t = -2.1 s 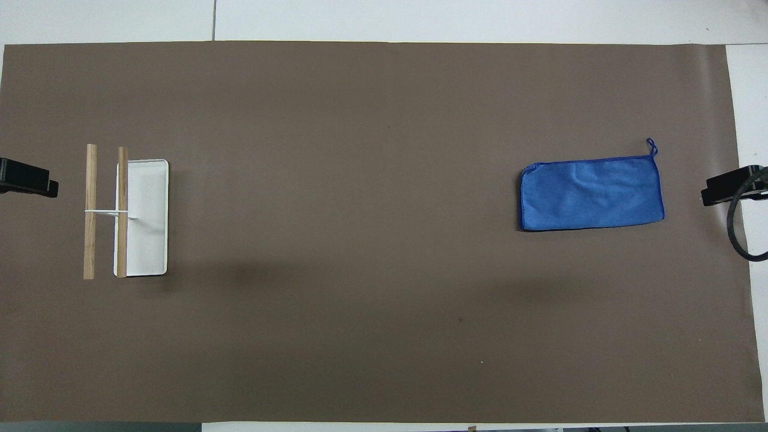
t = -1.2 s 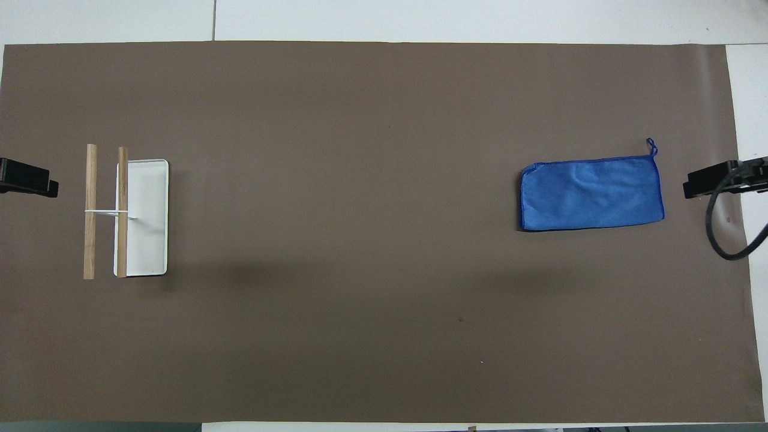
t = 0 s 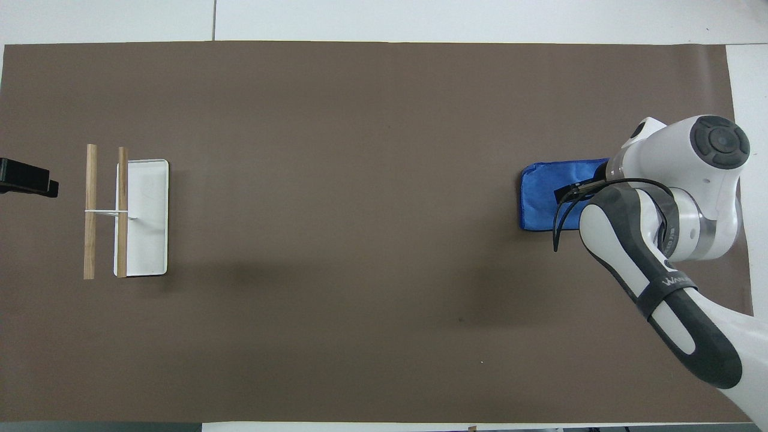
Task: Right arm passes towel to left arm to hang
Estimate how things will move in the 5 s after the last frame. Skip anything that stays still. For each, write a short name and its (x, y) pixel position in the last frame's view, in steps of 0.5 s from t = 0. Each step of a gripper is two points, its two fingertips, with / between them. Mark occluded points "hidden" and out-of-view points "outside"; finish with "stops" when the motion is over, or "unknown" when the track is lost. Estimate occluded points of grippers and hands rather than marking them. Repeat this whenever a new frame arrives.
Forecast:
blue towel: (593, 193) (593, 193) (593, 193) (593, 193) (574, 191) (524, 190) (416, 199) (293, 203) (230, 214) (234, 211) (236, 213)
robot's left gripper: (52, 190)/outside (52, 190)/outside (52, 190)/outside (52, 190)/outside (52, 190)/outside (52, 190)/outside (52, 190)/outside (52, 190)/outside (52, 191)/outside (91, 196)/(36, 207) (200, 160)/(169, 199)
robot's right gripper: (603, 188)/(561, 197) (607, 186)/(567, 197) (602, 191)/(569, 199) (591, 194)/(578, 197) (587, 194)/(586, 195) (544, 181)/(542, 181) (426, 184)/(425, 183) (299, 183)/(298, 181) (248, 195)/(247, 192) stops

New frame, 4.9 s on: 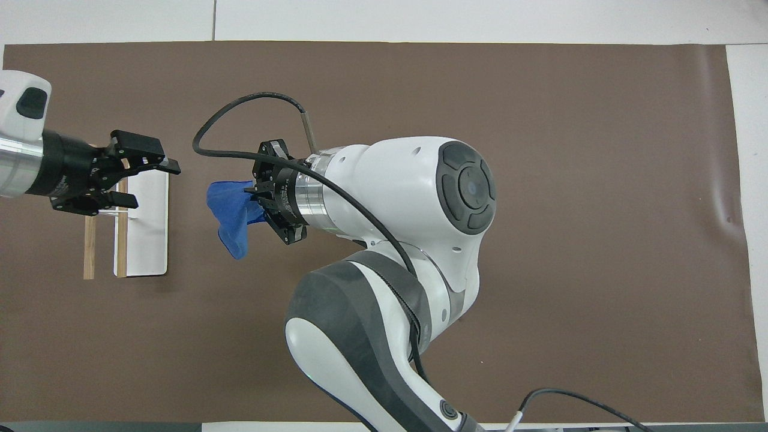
blue towel: (235, 212) (236, 214) (237, 212) (236, 208) (236, 206) (224, 191) (163, 171) (117, 184) (85, 194) (82, 197) (91, 198)
robot's left gripper: (179, 167)/(142, 200) (221, 155)/(201, 199) (245, 150)/(231, 195) (252, 168)/(250, 180) (240, 166)/(240, 167) (205, 147)/(205, 148) (129, 137)/(129, 138) (63, 153)/(63, 154) outside outside outside
robot's right gripper: (252, 194)/(251, 191) (253, 195)/(252, 192) (253, 195)/(253, 193) (253, 195)/(253, 193) (253, 196)/(252, 191) (325, 208)/(297, 168) (459, 177)/(410, 155) (619, 162)/(559, 154) (734, 210)/(665, 210) (739, 210)/(670, 211) (750, 206)/(681, 204)

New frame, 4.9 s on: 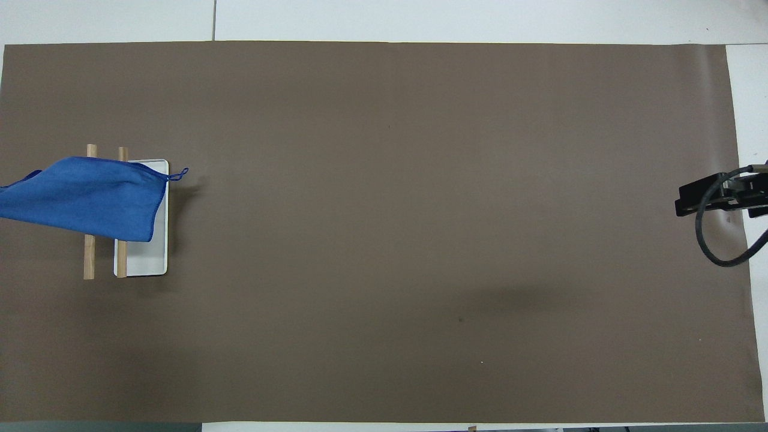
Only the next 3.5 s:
blue towel: (82, 199) (115, 196) stops
robot's left gripper: outside outside (9, 126)/outside (102, 137)/(52, 157) (72, 140)/(11, 147) (76, 190)/(13, 189) (69, 192)/(3, 189) (72, 195)/(6, 191)
robot's right gripper: (751, 210)/(681, 208) (763, 203)/(695, 199) (767, 203)/(698, 199) outside/(708, 200) stops

